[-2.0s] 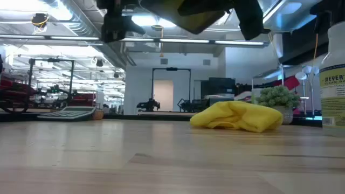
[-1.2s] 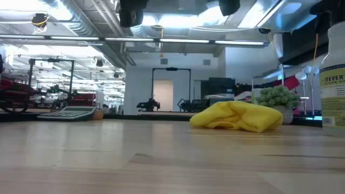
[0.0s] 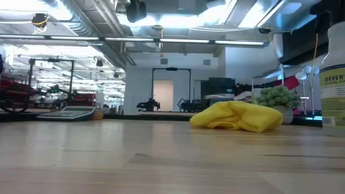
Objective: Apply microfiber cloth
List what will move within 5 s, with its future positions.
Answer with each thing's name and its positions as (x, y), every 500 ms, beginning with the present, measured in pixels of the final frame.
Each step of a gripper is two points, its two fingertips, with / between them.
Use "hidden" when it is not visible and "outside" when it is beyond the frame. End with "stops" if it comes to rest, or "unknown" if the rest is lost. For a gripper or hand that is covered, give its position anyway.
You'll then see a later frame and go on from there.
smartphone in clear case: hidden (171, 1) (175, 8) (190, 45) (224, 68) (227, 69) (226, 58) (225, 50) (221, 48) (220, 48) (230, 49)
cleaner spray bottle: (341, 74) (341, 74) (341, 74) (341, 74) (331, 74) (293, 73) stops
left gripper: outside outside (168, 9)/(164, 5) (188, 41)/(185, 37) (219, 66)/(216, 62) (222, 65)/(220, 62) (221, 55)/(219, 51) (220, 46)/(218, 43) (217, 46)/(215, 43) (217, 46)/(215, 44) (227, 48)/(225, 46)
right gripper: outside outside outside outside outside (288, 7)/(295, 11) (284, 6)/(291, 11) (281, 5)/(288, 11) (279, 5)/(285, 11) (277, 5)/(283, 11) (274, 6)/(280, 12)

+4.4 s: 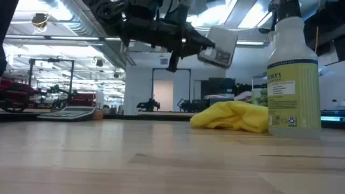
smartphone in clear case: (218, 47) (228, 49) (239, 50) (245, 45) (249, 37) (255, 31) (257, 34) (255, 35) (240, 32) (207, 39) (169, 55)
cleaner spray bottle: (293, 73) (293, 73) (293, 73) (293, 73) (293, 73) (293, 73) (291, 74) (292, 73) (299, 74) stops
left gripper: (215, 46)/(213, 43) (225, 48)/(223, 45) (236, 50)/(233, 47) (242, 46)/(239, 43) (246, 38)/(243, 36) (253, 33)/(250, 31) (256, 36)/(253, 34) (254, 36)/(251, 34) (236, 32)/(234, 29) (203, 36)/(201, 32) (165, 52)/(164, 47)
right gripper: (278, 5)/(284, 11) (275, 6)/(280, 12) (272, 6)/(277, 13) (270, 6)/(272, 15) (269, 6)/(266, 19) (269, 7)/(261, 22) (270, 9)/(262, 23) (272, 10)/(264, 25) (286, 5)/(279, 17) outside (225, 48)/(229, 42)

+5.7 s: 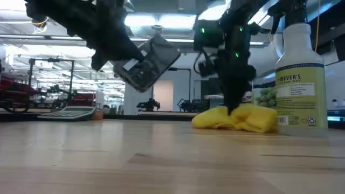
smartphone in clear case: (148, 63) (138, 60) (150, 38) (158, 21) (161, 11) (163, 9) (167, 15) (169, 19) (167, 13) stops
yellow microfiber cloth: (237, 119) (231, 117) (195, 55) (173, 20) (175, 26) (177, 18) (181, 8) (183, 2) (185, 10) (173, 21) (173, 22)
left gripper: (144, 59)/(143, 54) (136, 57)/(135, 52) (148, 32)/(146, 28) (154, 14)/(153, 10) (155, 6)/(154, 3) (156, 4)/(155, 1) (160, 9)/(159, 5) (164, 12)/(163, 8) (163, 6)/(162, 2) stops
right gripper: (229, 115)/(235, 110) (220, 120)/(226, 115) (188, 46)/(193, 43) (168, 5)/(172, 4) (166, 16)/(170, 13) (169, 8)/(173, 6) (174, 0)/(178, 0) outside (175, 2)/(180, 1) (162, 12)/(166, 8) (162, 10)/(167, 7)

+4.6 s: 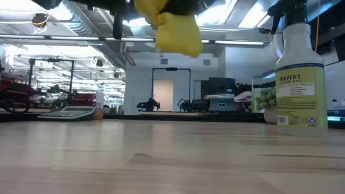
smartphone in clear case: (166, 13) (166, 13) (167, 13) (149, 22) (105, 44) (60, 65) (34, 87) (34, 108) (35, 130) (47, 133) (62, 132)
yellow microfiber cloth: (171, 24) (173, 22) (175, 20) (189, 19) (219, 17) (250, 15) (261, 13) (245, 11) (229, 10) (209, 17) (189, 27)
left gripper: (161, 6)/(160, 3) (162, 6)/(161, 3) (162, 6)/(161, 3) (144, 18)/(144, 13) (99, 46)/(102, 39) (53, 74)/(60, 65) (22, 94)/(30, 84) (12, 101)/(18, 92) (2, 109)/(5, 101) (22, 115)/(26, 107) (49, 121)/(54, 114)
right gripper: (159, 13)/(164, 10) (163, 10)/(167, 6) (166, 6)/(171, 3) (168, 4)/(172, 1) outside outside outside outside outside outside outside

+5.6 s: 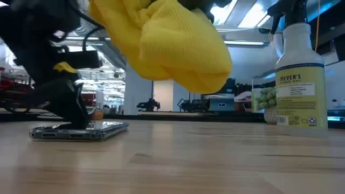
yellow microfiber cloth: (164, 39) (180, 69) (191, 93) (192, 107) (188, 116) stops
left gripper: (82, 128)/(89, 121) (77, 91)/(82, 86) (74, 68)/(78, 65) (80, 64)/(84, 61) (94, 55)/(97, 52) (105, 46)/(107, 41) (98, 50)/(100, 46) (96, 55)/(98, 51) (93, 49)/(95, 45) (92, 49)/(93, 46) (90, 48)/(91, 44)
right gripper: (150, 5)/(159, 3) (168, 54)/(175, 50) (183, 88)/(188, 85) (198, 76)/(201, 73) (228, 36)/(227, 32) (261, 11)/(265, 8) (269, 32)/(271, 28) (268, 33)/(270, 29) (269, 36)/(270, 33) (266, 48)/(267, 45) (266, 52)/(267, 48)

